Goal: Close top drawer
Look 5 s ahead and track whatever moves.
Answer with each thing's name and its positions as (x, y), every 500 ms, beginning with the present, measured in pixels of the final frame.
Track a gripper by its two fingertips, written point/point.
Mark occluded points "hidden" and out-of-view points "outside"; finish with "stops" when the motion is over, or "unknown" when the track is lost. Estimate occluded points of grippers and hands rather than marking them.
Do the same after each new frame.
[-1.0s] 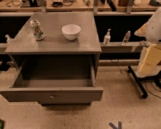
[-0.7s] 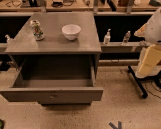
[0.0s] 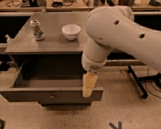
gray top drawer: (53, 79) (53, 79) (53, 79) (53, 79) (53, 79) (54, 78) (54, 76) (55, 73) (56, 71) stops
robot gripper with yellow fingers: (87, 96)/(86, 93) (87, 96)/(86, 93) (80, 97)/(80, 94) (75, 99)/(74, 96) (70, 98)/(70, 95) (69, 94)/(69, 92) (70, 89)/(70, 86) (73, 80)/(73, 78) (74, 74)/(74, 72) (74, 76)/(74, 74) (72, 82)/(72, 80)

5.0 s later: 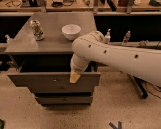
gray top drawer: (56, 71) (56, 71) (56, 71) (56, 71) (56, 71) (56, 71) (56, 71) (56, 68) (57, 67) stops
robot gripper with yellow fingers: (72, 82)/(72, 80) (71, 85)/(71, 83) (70, 87)/(69, 85) (70, 89)/(68, 87) (70, 89)/(68, 87) (69, 89)/(68, 87) (69, 88)/(68, 86) (70, 82)/(69, 80) (70, 79)/(69, 77) (70, 80)/(69, 78) (71, 81)/(69, 80)

